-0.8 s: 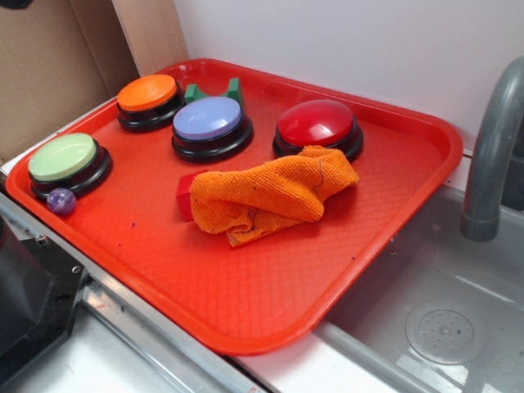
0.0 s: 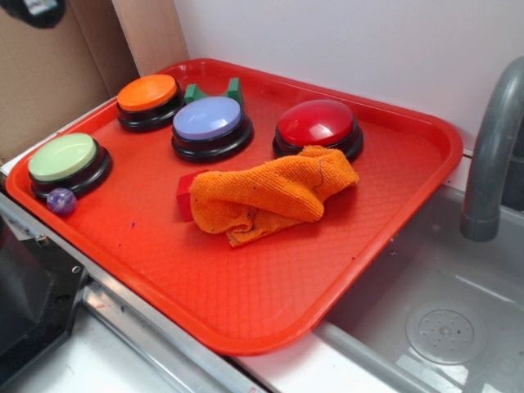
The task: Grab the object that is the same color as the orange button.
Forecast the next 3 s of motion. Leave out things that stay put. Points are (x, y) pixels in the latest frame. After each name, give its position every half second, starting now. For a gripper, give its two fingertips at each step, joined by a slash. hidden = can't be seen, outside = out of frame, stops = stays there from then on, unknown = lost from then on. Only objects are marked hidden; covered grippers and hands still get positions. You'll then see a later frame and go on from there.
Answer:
orange cloth: (270, 195) (270, 195) (270, 195) (271, 195) (268, 196) (217, 166) (137, 113)
red wedge block: (207, 192) (207, 192) (207, 192) (207, 192) (205, 192) (200, 194) (196, 196)
robot's right gripper: (21, 12)/(56, 29) (145, 65)/(167, 98) (215, 133)/(239, 178) (255, 188)/(273, 232) (258, 202)/(268, 224) (226, 161)/(234, 171) (132, 99)/(145, 107)

